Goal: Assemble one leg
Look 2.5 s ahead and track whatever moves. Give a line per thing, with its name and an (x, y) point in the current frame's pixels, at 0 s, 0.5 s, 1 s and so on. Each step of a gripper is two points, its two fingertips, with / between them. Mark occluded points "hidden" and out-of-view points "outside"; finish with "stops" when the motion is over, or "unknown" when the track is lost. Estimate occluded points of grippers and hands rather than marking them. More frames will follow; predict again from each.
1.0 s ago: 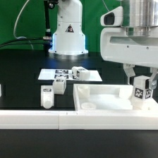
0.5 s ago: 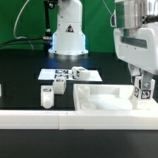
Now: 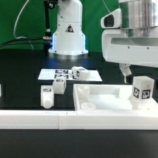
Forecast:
gripper: (132, 83)/outside (130, 83)/outside (136, 86)/outside (136, 85)/(151, 86) (139, 84)/(149, 87) (142, 84)/(147, 87)

